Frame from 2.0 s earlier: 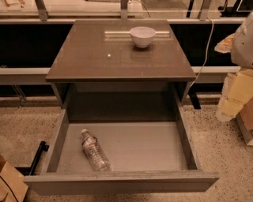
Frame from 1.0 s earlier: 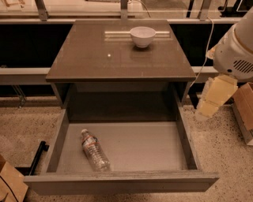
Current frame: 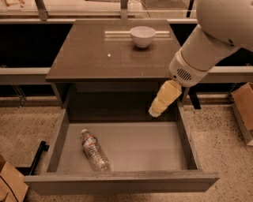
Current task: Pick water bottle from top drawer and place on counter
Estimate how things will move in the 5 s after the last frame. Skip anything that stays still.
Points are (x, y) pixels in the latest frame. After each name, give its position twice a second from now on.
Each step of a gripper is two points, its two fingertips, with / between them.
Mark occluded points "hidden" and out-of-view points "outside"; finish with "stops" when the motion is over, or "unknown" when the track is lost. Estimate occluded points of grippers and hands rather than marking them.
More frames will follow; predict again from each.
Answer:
robot gripper with yellow fingers: (153, 114)/(175, 69) (141, 119)/(164, 76) (125, 124)/(148, 86) (120, 123)/(145, 87) (109, 123)/(136, 91) (107, 126)/(133, 94) (96, 132)/(122, 103) (88, 135)/(113, 107) (83, 137)/(109, 110) (75, 145)/(101, 121) (69, 154)/(104, 137)

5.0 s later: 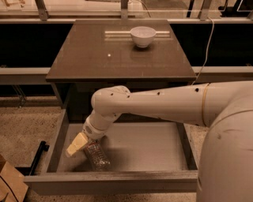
clear plastic water bottle: (96, 152) (95, 152) (94, 152) (93, 147) (96, 131) (107, 112) (117, 79) (116, 76) (113, 65) (100, 49) (95, 44)
robot gripper with yellow fingers: (69, 154)/(104, 137) (72, 155)/(101, 139) (79, 153)/(89, 144) (78, 147)/(89, 137) (81, 131)/(91, 120) (92, 112)/(101, 99) (102, 81)/(109, 66) (101, 78)/(109, 64) (98, 68)/(106, 54) (86, 53)/(94, 39) (81, 48)/(90, 34)

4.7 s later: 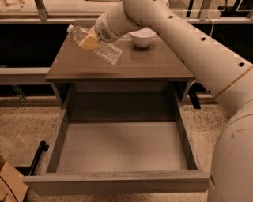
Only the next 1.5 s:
clear plastic water bottle: (95, 45) (95, 44) (100, 47) (108, 51)
robot gripper with yellow fingers: (82, 48)/(90, 34) (81, 47)/(90, 34) (87, 50)/(95, 37) (95, 55)/(103, 43)

